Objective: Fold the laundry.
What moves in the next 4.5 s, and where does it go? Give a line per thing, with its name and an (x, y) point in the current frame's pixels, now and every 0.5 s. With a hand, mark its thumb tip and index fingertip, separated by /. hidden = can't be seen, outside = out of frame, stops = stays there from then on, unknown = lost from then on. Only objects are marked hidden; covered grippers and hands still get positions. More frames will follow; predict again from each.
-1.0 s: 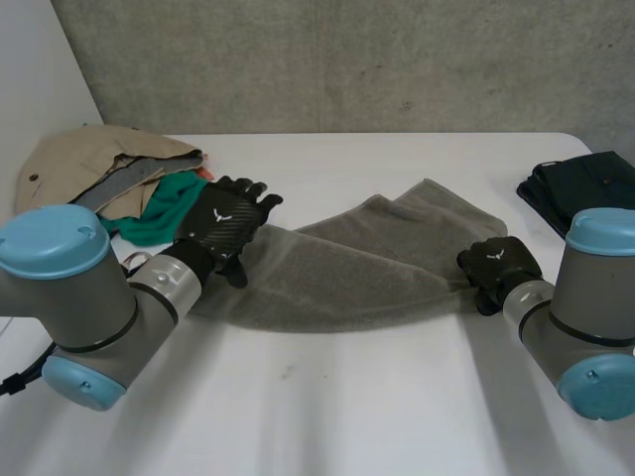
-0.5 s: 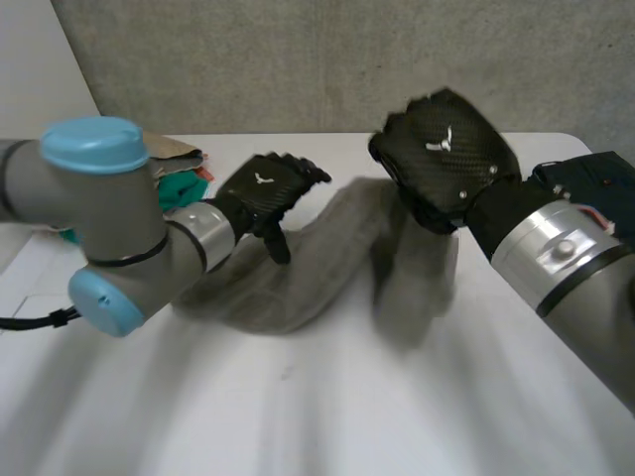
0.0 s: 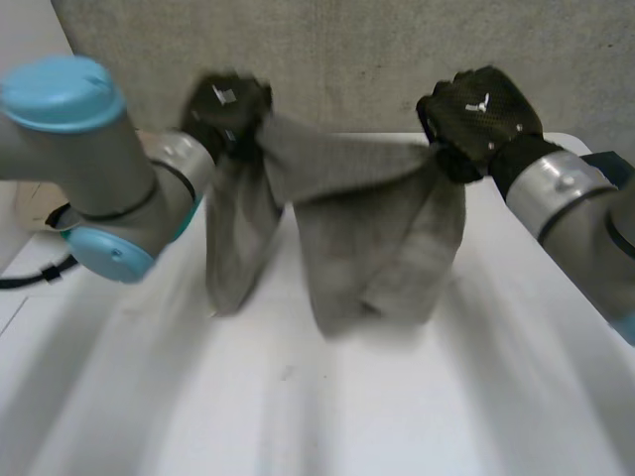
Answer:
gray towel: (337, 218) (325, 259) (306, 270) (299, 266) (276, 243) (282, 229) (280, 232) (306, 239) (338, 247) (357, 252)
left robot hand: (256, 147)/(268, 124) (251, 286)/(270, 227) (190, 298)/(208, 244) (183, 274)/(193, 254) (169, 158)/(182, 139) (170, 156)/(190, 129) (169, 160)/(189, 129) (164, 175)/(179, 149) (158, 193)/(168, 174) (154, 203)/(161, 188)
right robot hand: (444, 167)/(433, 145) (414, 282)/(396, 257) (408, 302)/(391, 276) (412, 305)/(392, 268) (421, 311)/(392, 230) (452, 247)/(416, 178) (484, 240)/(452, 170) (515, 225)/(486, 173) (545, 205)/(519, 175) (564, 192)/(539, 177)

